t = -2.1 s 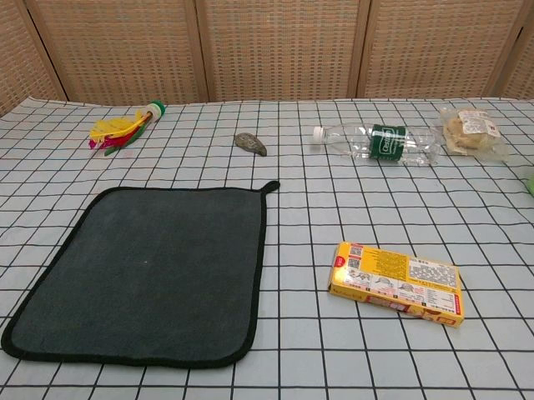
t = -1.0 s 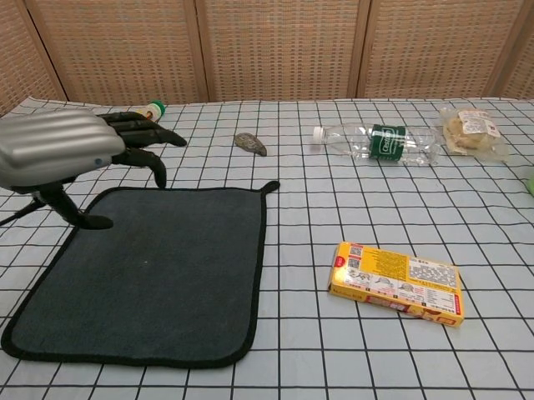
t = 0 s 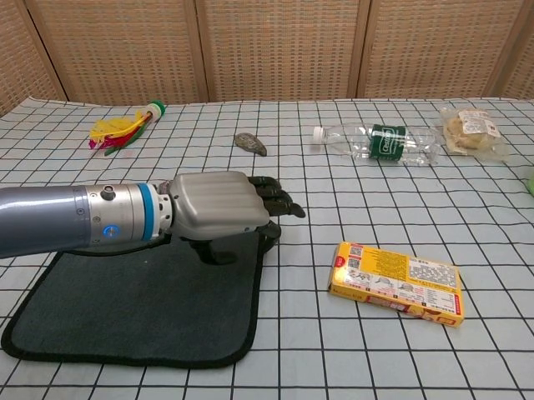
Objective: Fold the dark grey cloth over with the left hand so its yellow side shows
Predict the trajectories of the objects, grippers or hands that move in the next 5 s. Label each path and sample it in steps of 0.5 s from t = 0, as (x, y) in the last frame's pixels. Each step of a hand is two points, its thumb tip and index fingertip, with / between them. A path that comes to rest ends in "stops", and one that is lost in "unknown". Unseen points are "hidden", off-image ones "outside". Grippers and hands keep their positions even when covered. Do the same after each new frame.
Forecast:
dark grey and yellow cloth: (154, 273) (154, 273) (153, 273) (149, 270) (140, 267) (124, 266) (110, 267) (102, 267) (97, 267) (93, 267) (92, 267)
left robot hand: (235, 258)/(262, 252) (253, 262)/(275, 257) (248, 262)/(259, 258) (234, 256)/(243, 250) (205, 247)/(213, 238) (150, 244)/(156, 235) (107, 251)/(114, 241) (84, 252)/(93, 243) (63, 254)/(75, 246) (47, 255)/(59, 247) (43, 258)/(65, 240)

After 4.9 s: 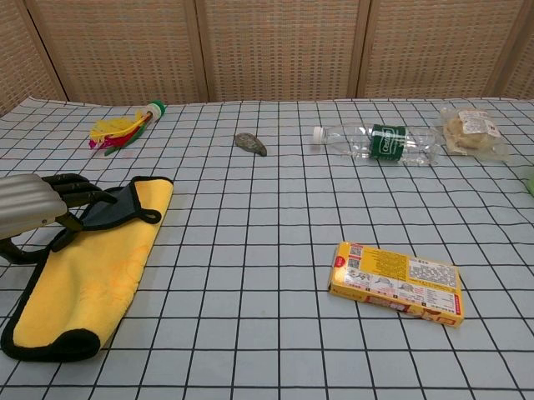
left robot hand: (43, 257)/(54, 249) (41, 261)/(108, 204) (48, 227)/(105, 160) (68, 243)/(127, 171) (54, 286)/(103, 236) (17, 323)/(48, 298) (7, 345)/(32, 329) (4, 348)/(27, 334) (6, 349)/(22, 339) (1, 348)/(12, 341) (0, 348)/(23, 332)

